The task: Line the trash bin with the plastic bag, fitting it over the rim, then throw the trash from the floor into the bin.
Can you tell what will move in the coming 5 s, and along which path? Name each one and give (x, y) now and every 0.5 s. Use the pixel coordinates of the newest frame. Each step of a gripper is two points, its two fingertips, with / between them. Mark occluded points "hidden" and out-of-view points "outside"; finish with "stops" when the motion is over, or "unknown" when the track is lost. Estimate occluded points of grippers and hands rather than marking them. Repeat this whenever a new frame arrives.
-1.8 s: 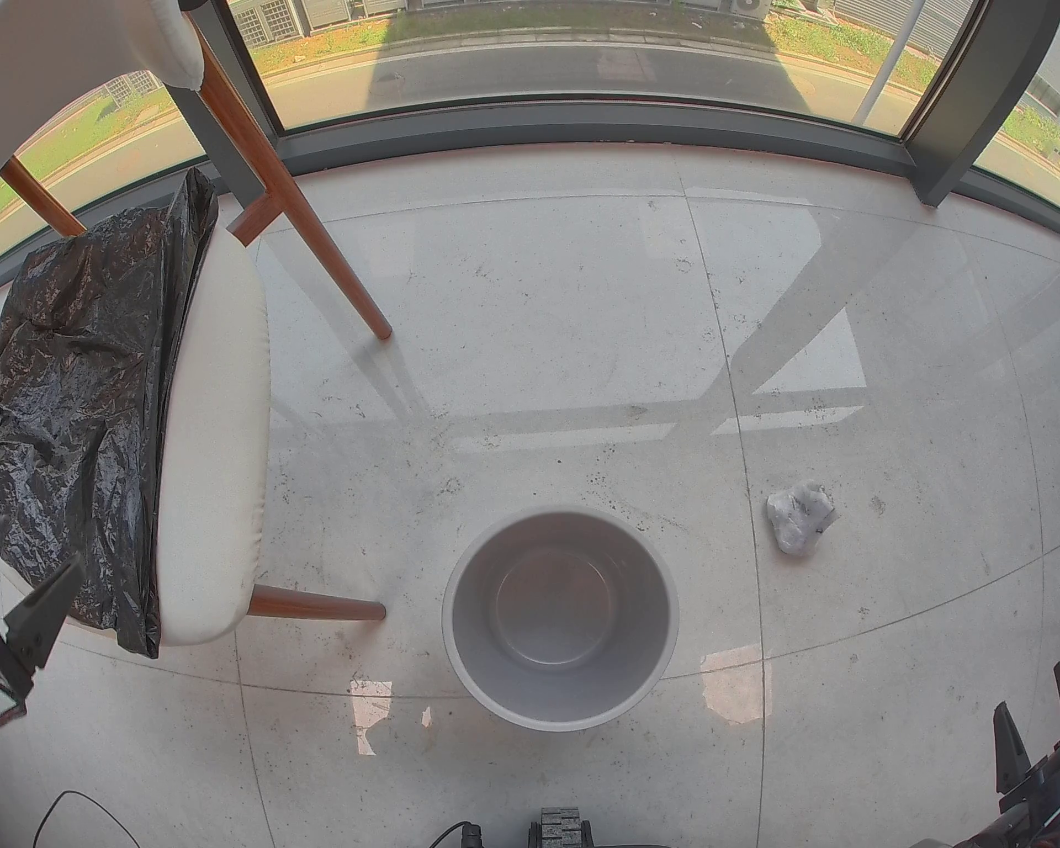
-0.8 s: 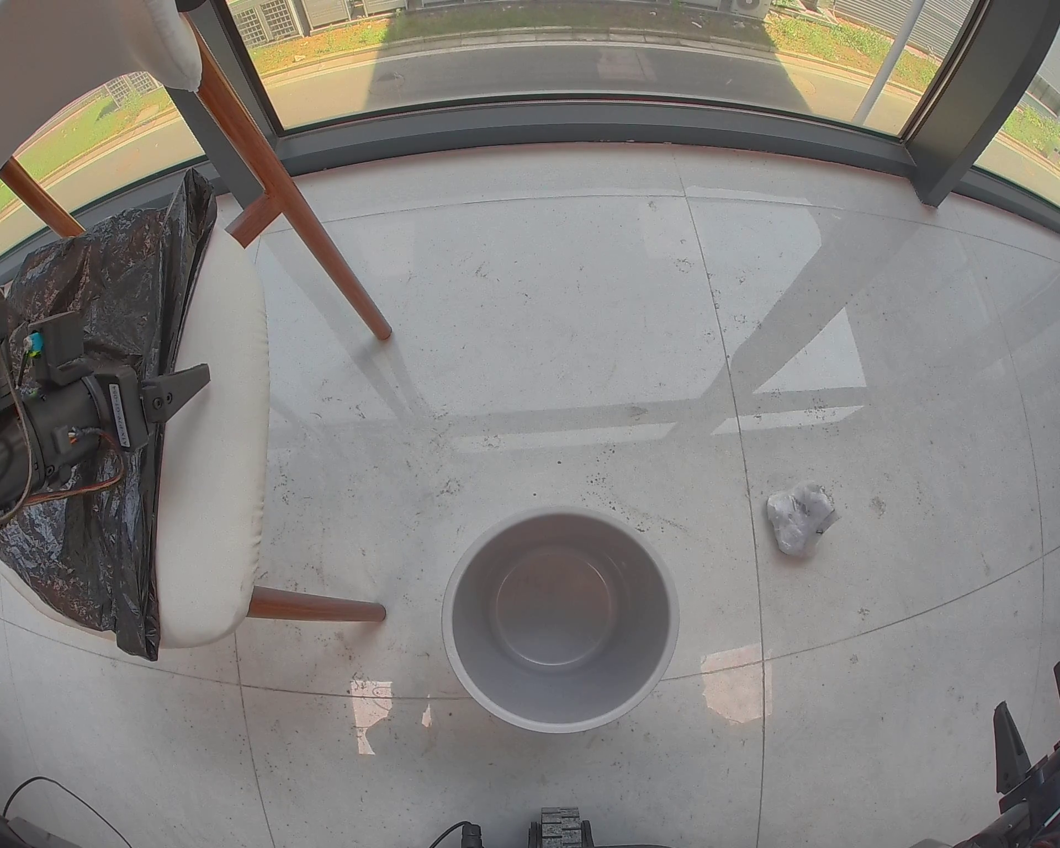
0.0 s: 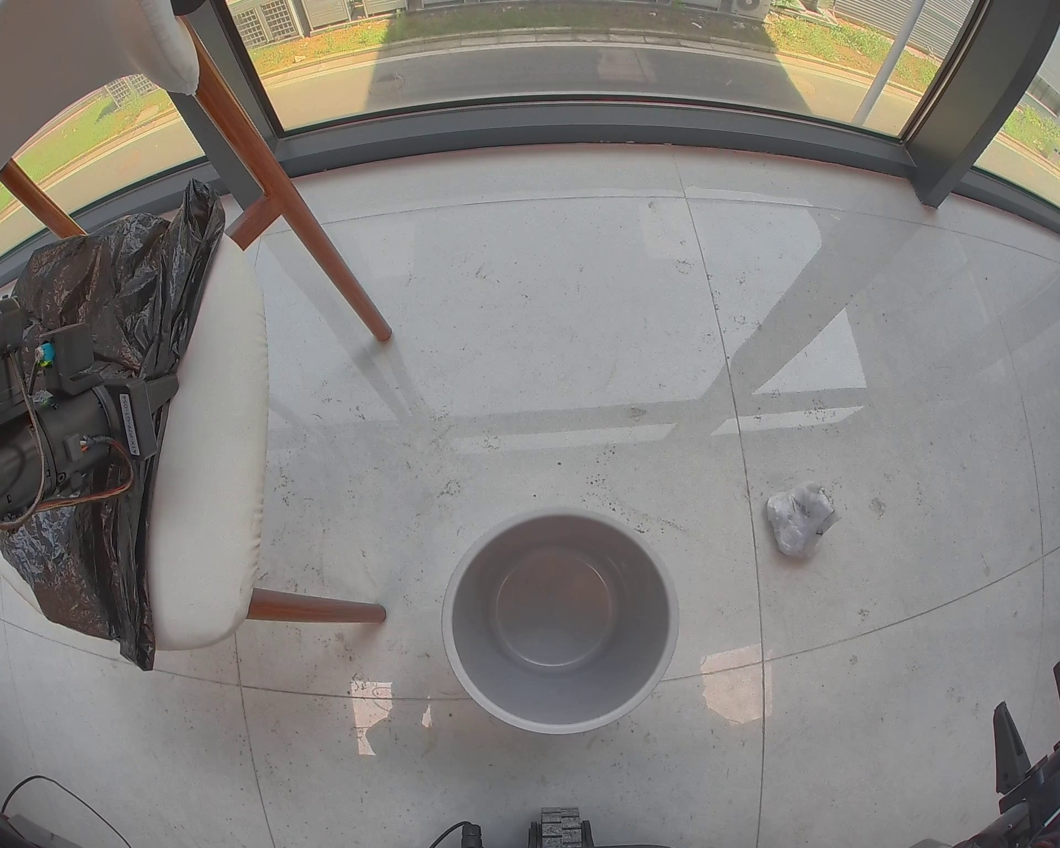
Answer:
black plastic bag: (91, 421) (105, 436) (152, 460) (174, 456) (319, 516) (493, 591) (648, 661) (658, 675) (593, 643) (553, 598) (516, 606)
robot's left gripper: (169, 397)/(177, 397) (197, 402)/(203, 401) (243, 467)/(246, 466) (241, 423)/(239, 415) (280, 478)/(272, 472) (544, 724)/(547, 735) outside (708, 775)/(716, 783) (646, 675)/(653, 681) (582, 581)/(589, 585) (540, 625)/(546, 630)

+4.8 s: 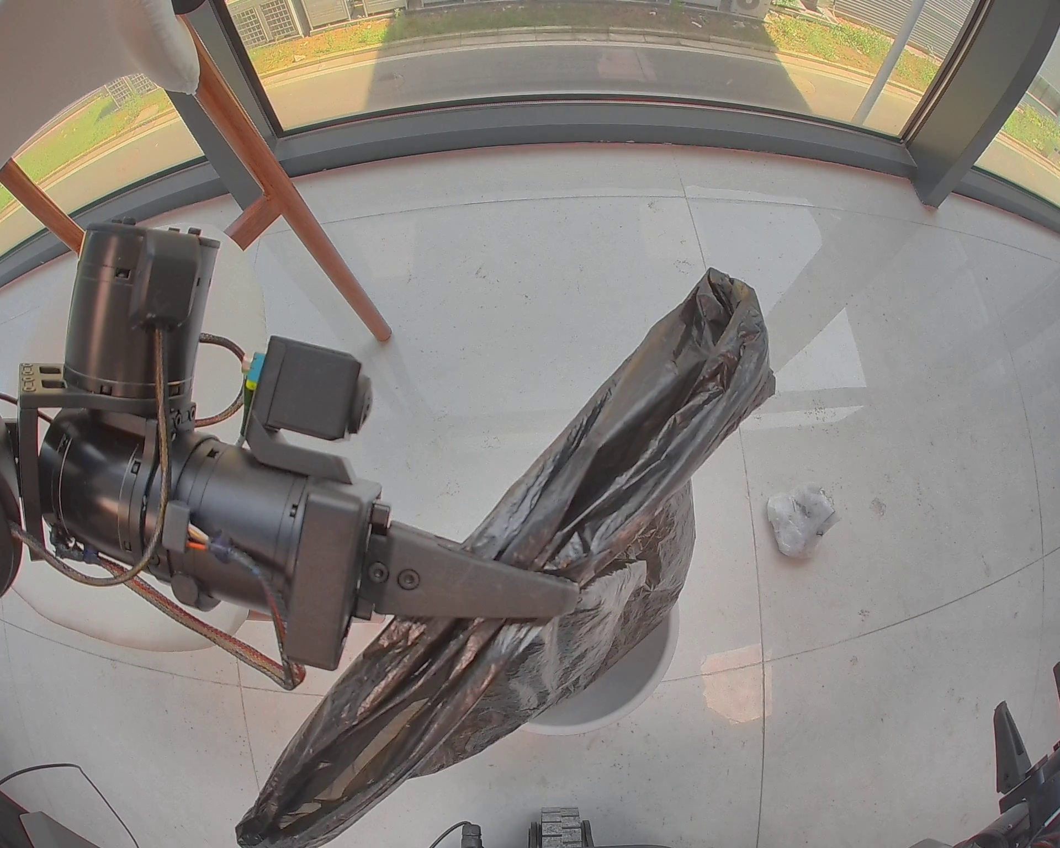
black plastic bag: (538, 576) (504, 604) (500, 560) (518, 563) (524, 577) (532, 582) (541, 587) (549, 601) (545, 611) stops
robot's left gripper: (566, 587)/(572, 591) (494, 641)/(499, 647) (538, 567)/(544, 572) (576, 563)/(582, 567) (578, 559)/(586, 563) (588, 625)/(597, 630) (586, 598)/(595, 602) (600, 616)/(609, 620) (599, 625)/(608, 629) stops
robot's right gripper: (1001, 708)/(1055, 671) (1001, 708)/(1055, 671) (1001, 708)/(1055, 671) (1001, 708)/(1055, 671) (1001, 708)/(1055, 671) (1000, 708)/(1055, 672) (1002, 707)/(1057, 669) outside (874, 557)/(892, 590) (756, 563)/(806, 591) (681, 548)/(749, 567)

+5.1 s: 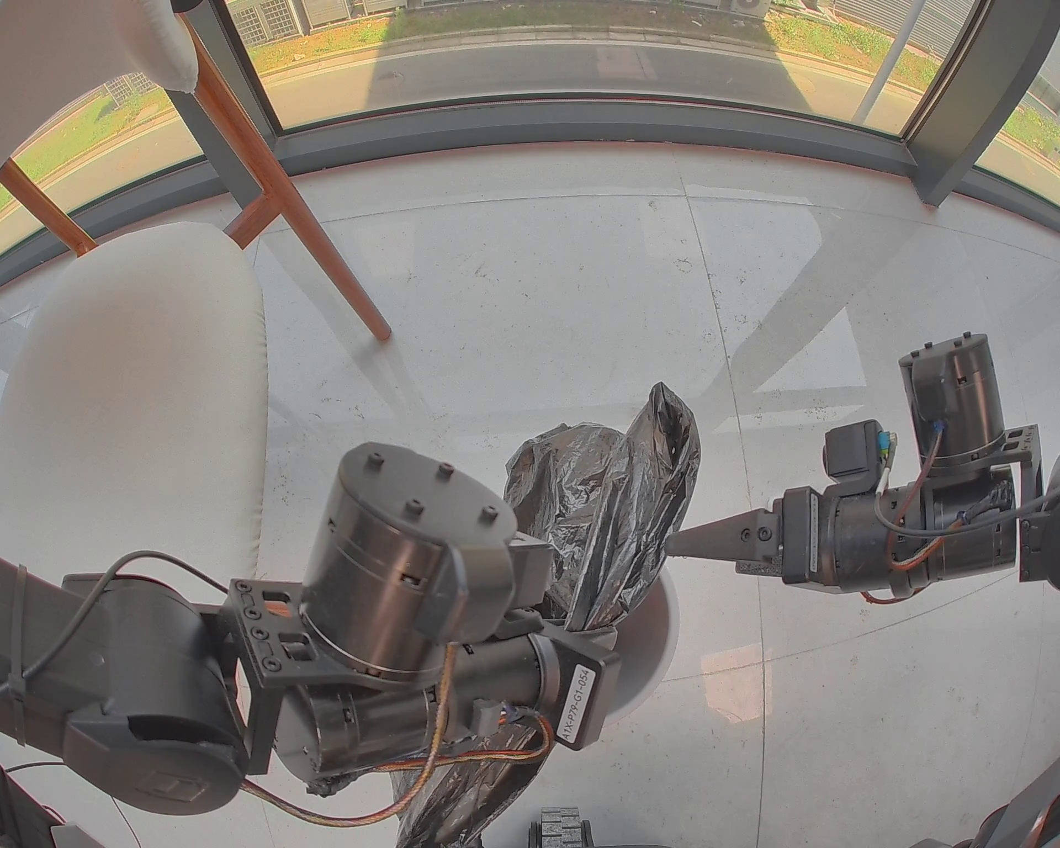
black plastic bag: (543, 613) (545, 611) (543, 613) (544, 614) (556, 617) (576, 611) (598, 599) (608, 593) (615, 589) (619, 585) (614, 570)
robot's left gripper: (596, 630)/(606, 633) (599, 625)/(609, 629) (597, 628)/(607, 631) (600, 630)/(610, 634) (606, 630)/(615, 634) (559, 607)/(681, 652) (549, 634)/(662, 683) (588, 625)/(693, 668) (583, 597)/(686, 632) (634, 605)/(660, 614) (616, 583)/(621, 584)
robot's right gripper: (670, 554)/(740, 570) (631, 536)/(706, 553) (622, 530)/(700, 540) (644, 520)/(649, 521) (655, 536)/(659, 537) (663, 532)/(666, 533) (666, 524)/(670, 524) (672, 512)/(675, 513) (673, 504)/(676, 504) (674, 505)/(677, 505) (694, 500)/(698, 501)

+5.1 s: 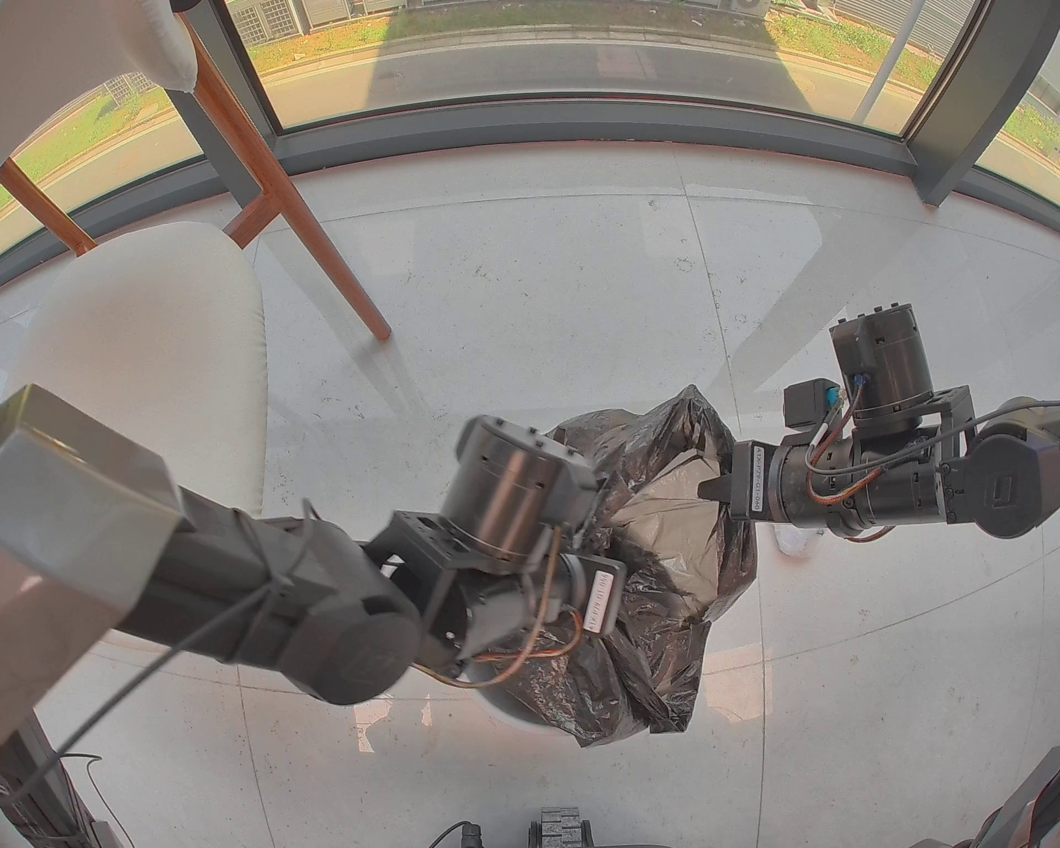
black plastic bag: (613, 566) (613, 586) (586, 592) (572, 595) (573, 591) (575, 587) (583, 606) (592, 640) (586, 662) (581, 634) (572, 615)
robot's left gripper: (586, 566)/(591, 567) (500, 551)/(505, 552) (484, 543)/(489, 544) (500, 535)/(505, 536) (515, 540)/(521, 541) (515, 539)/(520, 540) (502, 556)/(507, 557) (457, 619)/(462, 621) (456, 635)/(461, 637) (474, 590)/(479, 591) (449, 564)/(454, 565)
robot's right gripper: (702, 497)/(705, 497) (746, 494)/(749, 494) (702, 489)/(705, 489) (667, 522)/(735, 509) (669, 582)/(733, 560) (668, 565)/(684, 560) (697, 579)/(700, 579) (720, 637)/(723, 637) (716, 676)/(718, 675) (722, 646)/(743, 638) (716, 613)/(773, 594)

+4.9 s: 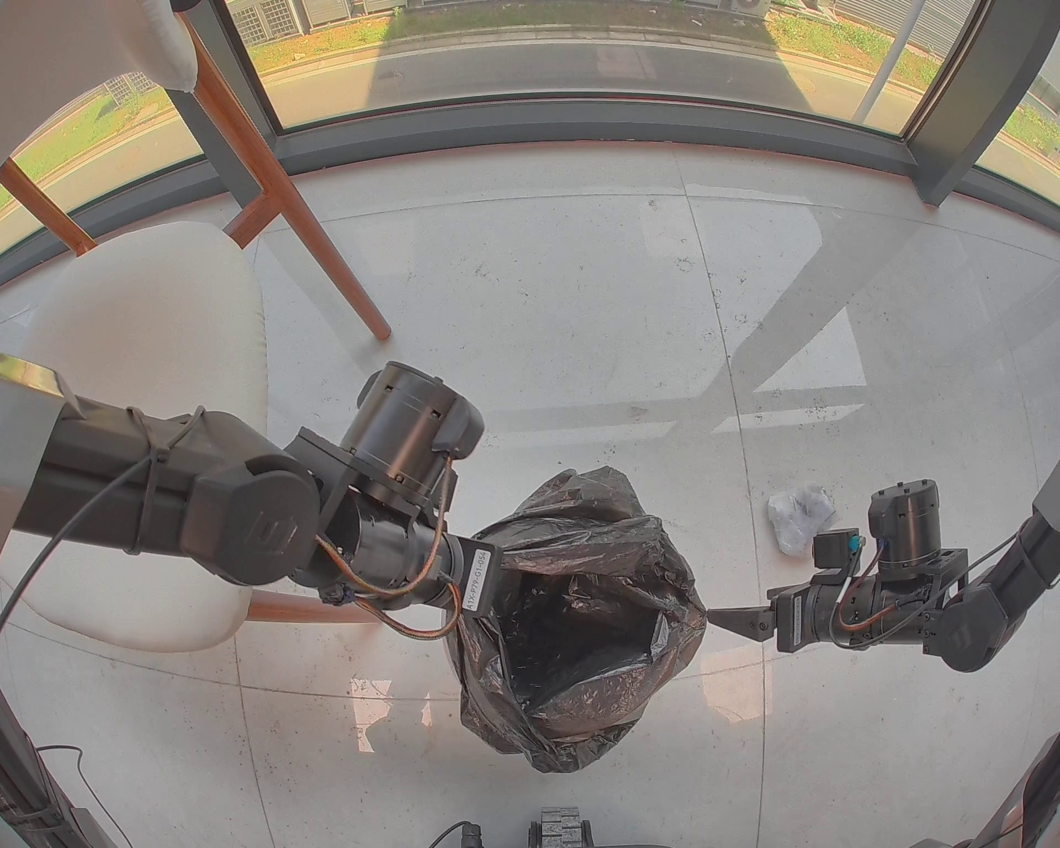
black plastic bag: (575, 618) (563, 606) (563, 603) (568, 603) (568, 603) (568, 604) (568, 608) (569, 606) (571, 596) (566, 517) (565, 477)
robot's left gripper: (461, 576)/(466, 577) (423, 542)/(428, 543) (401, 526)/(433, 533) (371, 505)/(465, 525) (371, 508)/(466, 528) (370, 510)/(466, 531) (368, 539)/(462, 567) (387, 559)/(483, 584) (422, 527)/(530, 532) (407, 531)/(517, 538) (411, 501)/(522, 505)
robot's right gripper: (711, 621)/(769, 601) (721, 601)/(778, 581) (724, 595)/(780, 576) (676, 563)/(740, 539) (614, 511)/(680, 482) (590, 446)/(657, 423) (644, 448)/(709, 432) (717, 454)/(780, 441) (743, 460)/(805, 447) (746, 465)/(809, 452) (760, 461)/(823, 452)

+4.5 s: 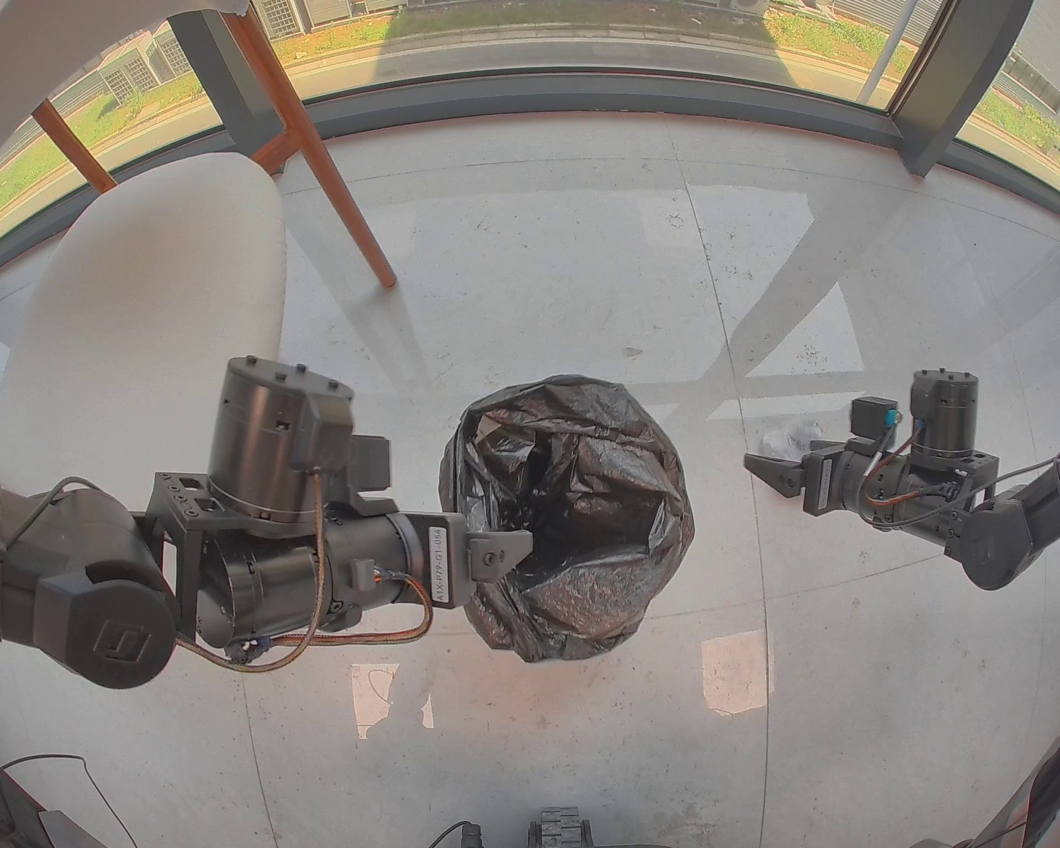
black plastic bag: (566, 517) (565, 477) (563, 446) (563, 446) (561, 444) (549, 444) (547, 446) (550, 446) (549, 446) (548, 447) (536, 448)
robot's left gripper: (407, 531)/(517, 538) (411, 501)/(522, 505) (435, 492)/(535, 495) (434, 472)/(516, 470) (461, 471)/(465, 471) (382, 472)/(386, 472) (348, 461)/(425, 455) (337, 470)/(424, 462) (347, 480)/(429, 473) (353, 487)/(433, 481) (325, 500)/(417, 500)
robot's right gripper: (746, 465)/(809, 452) (760, 461)/(823, 452) (773, 471)/(836, 462) (776, 469)/(838, 460) (782, 493)/(844, 482) (785, 489)/(847, 478) (789, 489)/(851, 478) (797, 504)/(859, 491) (800, 500)/(862, 488) (804, 499)/(865, 487) (809, 500)/(870, 489)

